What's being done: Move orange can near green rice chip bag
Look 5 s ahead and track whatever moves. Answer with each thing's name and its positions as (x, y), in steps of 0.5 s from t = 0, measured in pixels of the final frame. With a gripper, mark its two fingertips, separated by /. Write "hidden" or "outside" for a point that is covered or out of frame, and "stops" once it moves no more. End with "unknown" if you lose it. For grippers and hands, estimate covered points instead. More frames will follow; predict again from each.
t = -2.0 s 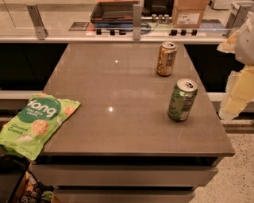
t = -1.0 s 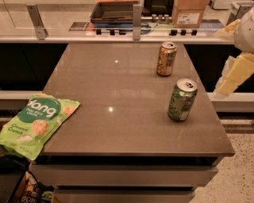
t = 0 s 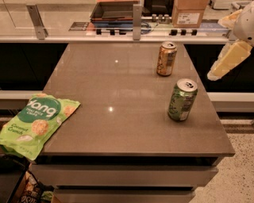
robot gripper: (211, 77)/(219, 22) (205, 71)/(216, 19) (198, 68)/(211, 20) (191, 67)/(206, 24) (185, 66)/(202, 31) (179, 66)/(196, 36) (175, 66)/(190, 40) (172, 65)/(187, 40) (169, 65)/(185, 40) (166, 65)/(183, 41) (163, 66)/(180, 44)

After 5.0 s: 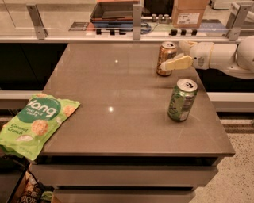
orange can: (166, 59) (166, 59) (166, 59) (165, 59) (164, 59) (161, 57) (160, 54) (156, 52) (151, 50) (140, 55) (130, 60)
robot gripper: (163, 66)/(180, 44) (161, 65)/(176, 45) (159, 60)/(168, 48) (159, 59)/(166, 50) (158, 59)/(164, 50) (155, 57)/(162, 48) (152, 55)/(160, 44) (148, 53)/(155, 41) (142, 51)/(150, 38) (130, 57)/(139, 42) (118, 63)/(129, 47)

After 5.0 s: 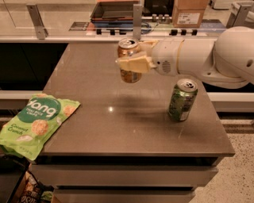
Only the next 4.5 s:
orange can: (130, 60) (117, 68) (104, 76) (95, 86) (92, 97) (89, 101) (87, 101) stops
robot gripper: (118, 63)/(129, 47) (105, 70)/(116, 54) (92, 79)/(103, 63) (82, 89)/(94, 73) (79, 99)/(91, 84) (77, 103)/(89, 88) (75, 104)/(87, 89) (75, 104)/(87, 89) (74, 104)/(86, 89) (67, 111)/(97, 85)

